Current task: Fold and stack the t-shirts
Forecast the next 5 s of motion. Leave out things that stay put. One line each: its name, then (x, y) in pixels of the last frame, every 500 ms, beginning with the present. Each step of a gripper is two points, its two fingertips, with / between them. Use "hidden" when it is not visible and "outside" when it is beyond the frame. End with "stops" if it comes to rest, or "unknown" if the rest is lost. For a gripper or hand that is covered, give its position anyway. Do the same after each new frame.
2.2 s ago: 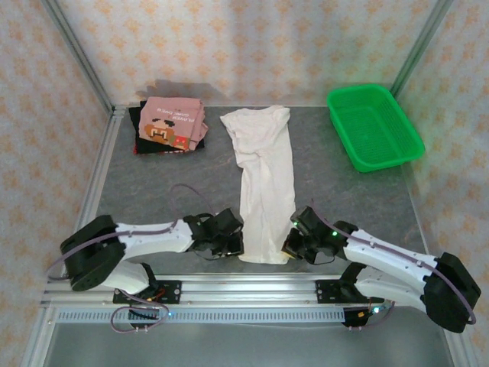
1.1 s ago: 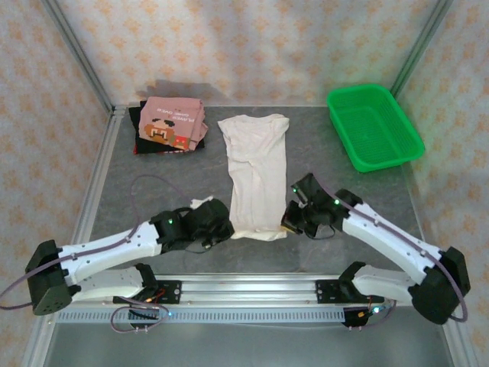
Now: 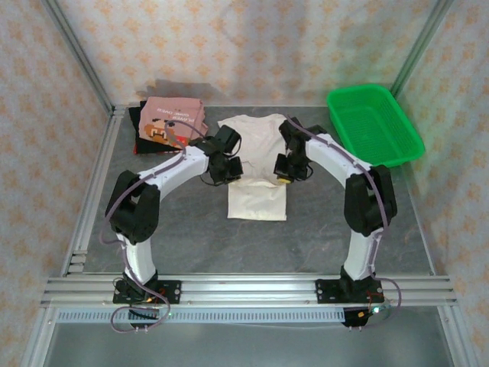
white t-shirt with black print: (256, 166) (256, 164) (256, 164) (256, 164) (256, 164) (256, 164) (256, 164) (256, 168) (257, 176) (258, 184) (258, 187)
robot's left gripper: (236, 178)/(236, 178) (236, 175)/(239, 173) (225, 153)/(241, 145) (212, 203)/(228, 195) (213, 215)/(228, 206) (222, 217)/(236, 207) (229, 216)/(241, 206) (233, 215)/(241, 208) (240, 204)/(241, 203) (236, 223)/(237, 223) (242, 254)/(242, 253)
robot's right gripper: (283, 180)/(283, 180) (280, 174)/(281, 175) (284, 157)/(294, 162) (275, 175)/(275, 175) (273, 159)/(280, 165) (283, 204)/(293, 213) (280, 207)/(289, 217) (278, 208)/(284, 215) (281, 214)/(281, 214) (285, 225)/(285, 225) (296, 246)/(296, 246)

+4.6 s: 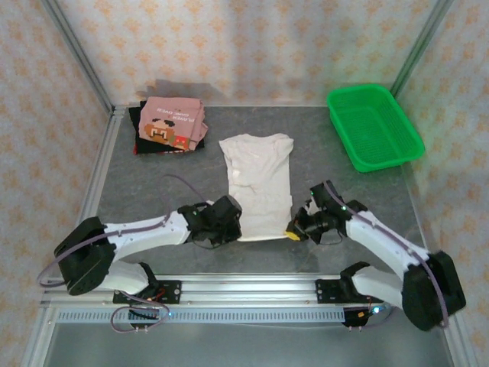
white t-shirt with black print: (258, 186) (258, 187) (258, 188) (259, 187) (259, 185) (259, 184) (259, 184) (260, 184) (260, 183) (265, 182) (264, 168)
robot's left gripper: (237, 234)/(237, 234) (243, 258)/(243, 257) (235, 232)/(235, 232) (236, 187)/(236, 186) (240, 171)/(241, 171) (233, 160)/(247, 149) (216, 158)/(236, 149) (215, 196)/(235, 188) (222, 194)/(240, 183) (237, 187)/(253, 179) (247, 164)/(249, 163)
robot's right gripper: (287, 233)/(287, 233) (297, 248)/(297, 248) (288, 218)/(288, 218) (285, 174)/(285, 174) (287, 166)/(287, 166) (283, 151)/(290, 158) (283, 150)/(296, 162) (269, 142)/(277, 156) (271, 144)/(279, 158) (279, 128)/(287, 142) (290, 157)/(301, 172)

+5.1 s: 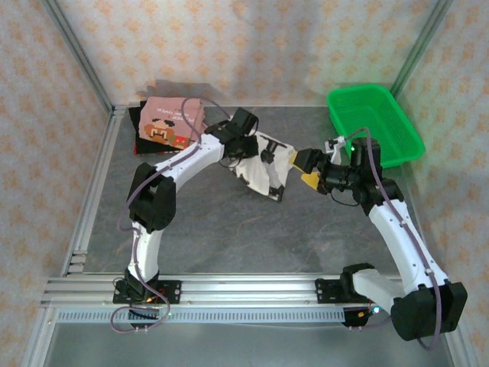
white t-shirt with black print: (264, 164) (254, 150) (236, 128) (208, 113) (192, 106) (183, 106) (179, 109) (176, 113) stops
robot's left gripper: (249, 151)/(250, 151) (248, 131)/(250, 131) (231, 109)/(232, 109) (201, 93)/(202, 93) (183, 86)/(185, 87) (169, 89)/(170, 90) (145, 107)/(161, 106) (77, 106)/(101, 92) (89, 118)/(115, 100) (121, 197)/(146, 181) (129, 191)/(155, 181)
robot's right gripper: (291, 161)/(302, 176) (292, 163)/(303, 179) (292, 164)/(304, 181) (288, 159)/(301, 177) (286, 156)/(298, 176) (284, 157)/(297, 177) (279, 155)/(293, 175) (282, 154)/(296, 173) (309, 167)/(329, 180) (344, 185)/(369, 199) (345, 179)/(370, 191)

